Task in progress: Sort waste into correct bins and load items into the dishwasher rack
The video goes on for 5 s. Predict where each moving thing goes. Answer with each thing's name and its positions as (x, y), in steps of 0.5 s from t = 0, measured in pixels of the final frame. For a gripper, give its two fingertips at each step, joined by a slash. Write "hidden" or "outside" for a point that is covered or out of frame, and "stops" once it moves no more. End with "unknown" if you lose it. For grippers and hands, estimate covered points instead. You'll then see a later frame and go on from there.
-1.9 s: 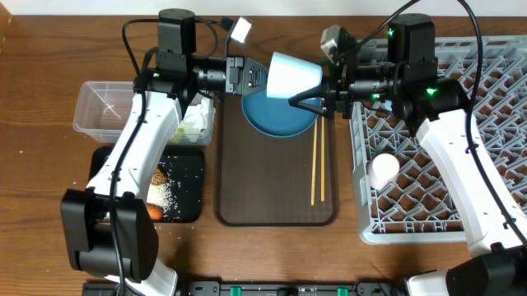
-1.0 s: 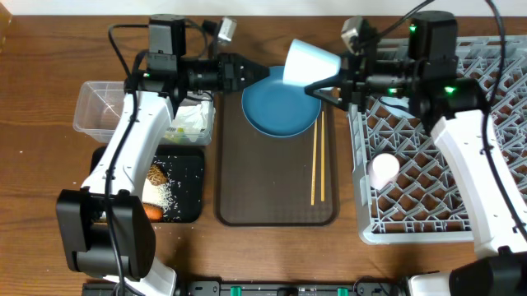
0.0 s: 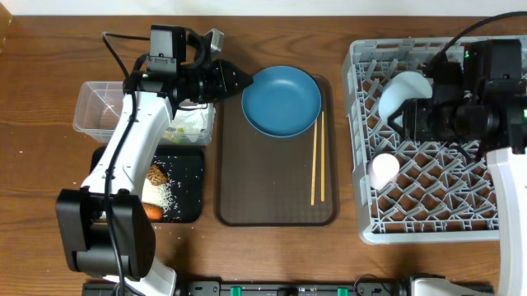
light blue cup: (403, 103) (413, 126) (417, 123) (415, 127) (413, 133) (413, 136) (407, 142) stops
left gripper: (253, 78)/(252, 82) (237, 81)/(236, 86) (236, 81)/(234, 87) (236, 81)/(234, 87) (239, 81)/(237, 87) (239, 81)/(237, 87) (239, 81)/(237, 87) (237, 81)/(235, 87) (235, 81)/(233, 87) (235, 81)/(233, 88) (235, 86)/(233, 92)
right gripper: (389, 122)/(399, 92) (400, 136)/(408, 110) (405, 132)/(413, 108) (402, 134)/(410, 111) (394, 140)/(403, 113) (392, 127)/(403, 100) (399, 119)/(411, 90) (409, 129)/(416, 101) (410, 138)/(415, 113) (401, 133)/(406, 111) (374, 109)/(380, 91)

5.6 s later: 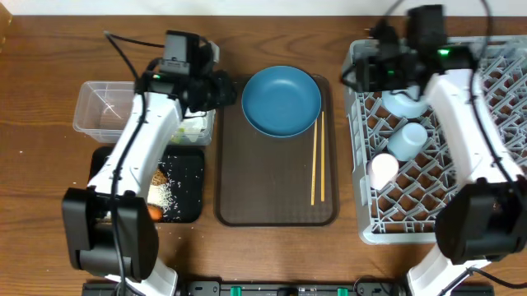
blue plate: (282, 101) (282, 101) (282, 101) (284, 101) (285, 100) (286, 95) (283, 88) (282, 90) (282, 89) (283, 88) (287, 86)
left gripper: (236, 91)/(234, 98) (249, 95)/(245, 101) (252, 103)/(247, 108) (256, 103)/(251, 108) (258, 102)/(253, 107) (256, 96)/(251, 101) (249, 89)/(245, 95) stops
right gripper: (343, 81)/(350, 67) (324, 92)/(331, 78) (326, 99)/(332, 85) (326, 99)/(332, 85) (323, 98)/(329, 84) (319, 93)/(324, 81) (317, 85)/(323, 79) (312, 83)/(319, 82) (309, 82)/(316, 83) (312, 81)/(318, 83) (319, 79)/(323, 81)

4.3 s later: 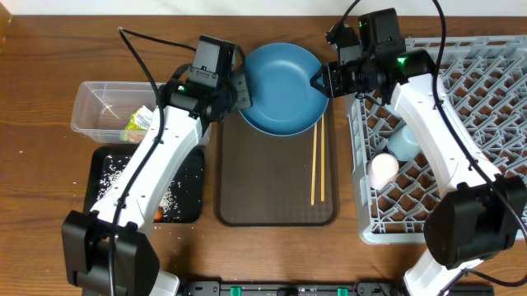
blue plate: (282, 89) (284, 88) (292, 82) (303, 78) (398, 94) (487, 112) (525, 111) hidden hidden hidden (525, 109)
left gripper: (249, 90)/(245, 96) (250, 90)/(245, 96) (252, 88)/(247, 94) (258, 86)/(252, 92) (252, 86)/(245, 92) (247, 86)/(240, 91) (245, 86)/(237, 91) (239, 84)/(231, 90) (236, 84)/(228, 90) (236, 86)/(228, 92) (238, 91)/(230, 96)
right gripper: (310, 81)/(316, 83) (315, 81)/(319, 84) (324, 75)/(328, 78) (337, 70)/(340, 73) (415, 80)/(419, 84) (480, 89)/(484, 93) (514, 97)/(518, 100) (517, 94)/(522, 97) (516, 95)/(521, 98) (515, 99)/(520, 103) outside

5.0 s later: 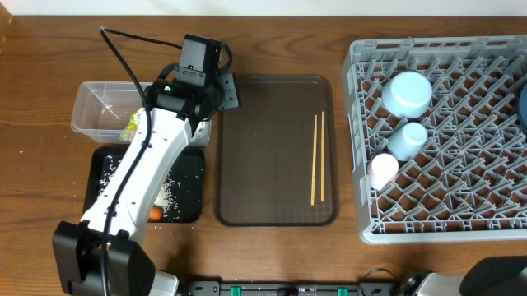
blue plate: (525, 109) (525, 109) (525, 109) (525, 109) (525, 109) (525, 109) (525, 111) (525, 113) hidden (525, 113) (525, 120)
left gripper: (238, 91)/(230, 96) (243, 92)/(228, 97) (245, 95)/(229, 99) (245, 95)/(229, 99) (245, 95)/(229, 99) (245, 104)/(229, 108) (245, 102)/(229, 106) (245, 100)/(230, 104) (246, 96)/(230, 100) (247, 90)/(231, 95) (240, 87)/(225, 92)

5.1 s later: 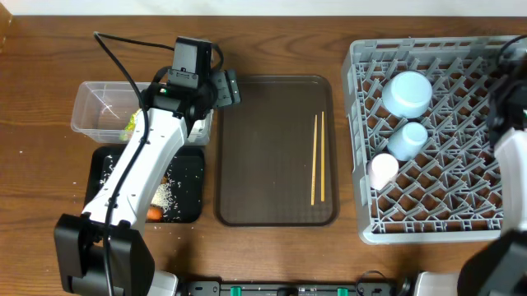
blue plate: (525, 122) (519, 130) (497, 134) (478, 141) stops
left gripper: (239, 87)/(223, 92) (238, 87)/(222, 92) (238, 87)/(222, 92) (239, 87)/(223, 92) (238, 96)/(222, 100) (237, 103)/(220, 107) (236, 105)/(219, 110) (235, 108)/(218, 112) (235, 110)/(218, 114) (231, 111)/(215, 114) (227, 111)/(212, 114)
right gripper: (520, 95)/(525, 97) (515, 84)/(525, 89) (476, 54)/(499, 66) (454, 34)/(484, 40) (409, 65)/(431, 63) (363, 92)/(379, 87) (320, 101)/(337, 98) (277, 109)/(295, 109) (262, 130)/(282, 127) (274, 137)/(297, 134) (277, 134)/(310, 133)

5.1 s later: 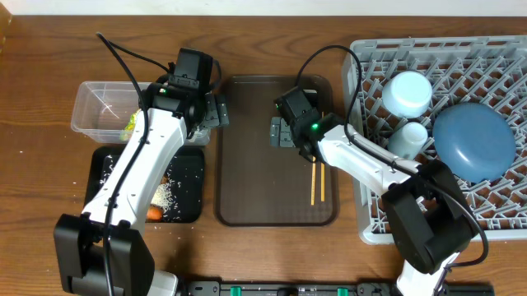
wooden chopstick: (314, 160) (314, 160) (306, 160) (300, 158) (297, 155) (293, 147) (292, 145) (288, 145) stops
right gripper: (274, 133)/(311, 133) (289, 143)/(318, 149) (291, 146)/(313, 153) (289, 144)/(309, 150) (288, 140)/(306, 143) (299, 124)/(319, 124) (302, 119)/(323, 119) (274, 140)/(298, 139) (270, 146)/(293, 146) (274, 147)/(292, 147) (276, 147)/(291, 147)

